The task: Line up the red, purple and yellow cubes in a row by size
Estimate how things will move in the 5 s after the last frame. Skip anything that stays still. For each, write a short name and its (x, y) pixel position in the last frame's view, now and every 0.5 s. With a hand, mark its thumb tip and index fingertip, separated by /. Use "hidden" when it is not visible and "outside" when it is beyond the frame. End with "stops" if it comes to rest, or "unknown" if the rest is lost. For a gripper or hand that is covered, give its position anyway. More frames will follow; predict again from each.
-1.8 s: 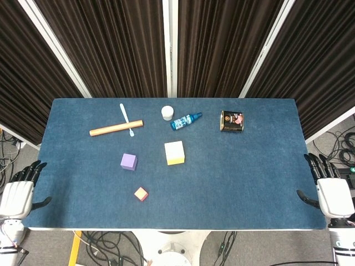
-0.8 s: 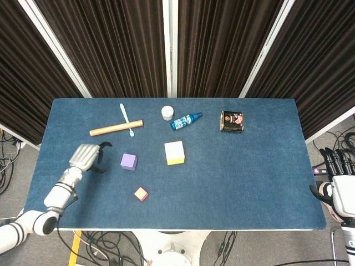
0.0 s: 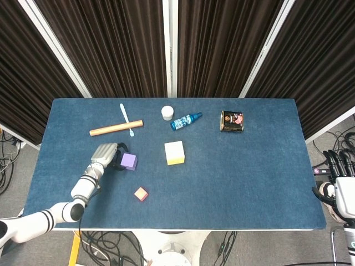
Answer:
purple cube: (129, 162) (137, 155) (151, 154) (158, 155) (160, 156) stops
small red cube: (141, 194) (141, 194) (141, 194) (141, 194) (141, 194) (141, 194) (141, 194) (141, 194) (141, 194) (142, 194) (141, 182)
left robot hand: (124, 168)/(128, 151) (133, 161)/(133, 145) (148, 161)/(147, 145) (155, 161)/(154, 146) (159, 162)/(156, 147) (159, 162)/(158, 144) (150, 165)/(154, 137) (139, 178)/(148, 156) (137, 200)/(149, 183) (138, 201)/(148, 187) (138, 190)/(144, 177)
right robot hand: (313, 188)/(323, 151) (315, 189)/(327, 153) (321, 193)/(334, 154) (330, 201)/(337, 155) (332, 201)/(339, 155) (334, 202)/(340, 155) (331, 201)/(338, 155) (324, 195)/(334, 154) (319, 190)/(331, 155) stops

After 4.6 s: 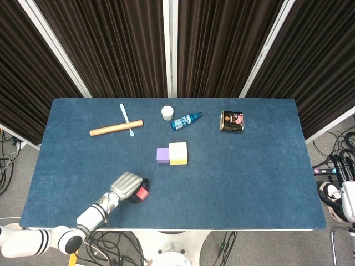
small red cube: (142, 193) (140, 180) (139, 156) (145, 155) (148, 156) (150, 156) (151, 156) (151, 156) (151, 156) (154, 157) (156, 157)
left robot hand: (138, 201)/(148, 187) (138, 187)/(144, 174) (136, 163)/(140, 150) (142, 161)/(146, 149) (145, 161)/(149, 149) (148, 162)/(151, 149) (151, 163)/(153, 146) (143, 161)/(147, 136) (140, 158)/(145, 131) (146, 159)/(150, 132) (150, 160)/(153, 132)
right robot hand: (318, 190)/(330, 156) (318, 191)/(330, 156) (320, 192)/(332, 157) (323, 192)/(335, 157) (324, 193)/(336, 158) (324, 193)/(337, 158) (325, 193)/(338, 158) (321, 192)/(333, 157) (322, 192)/(334, 157) stops

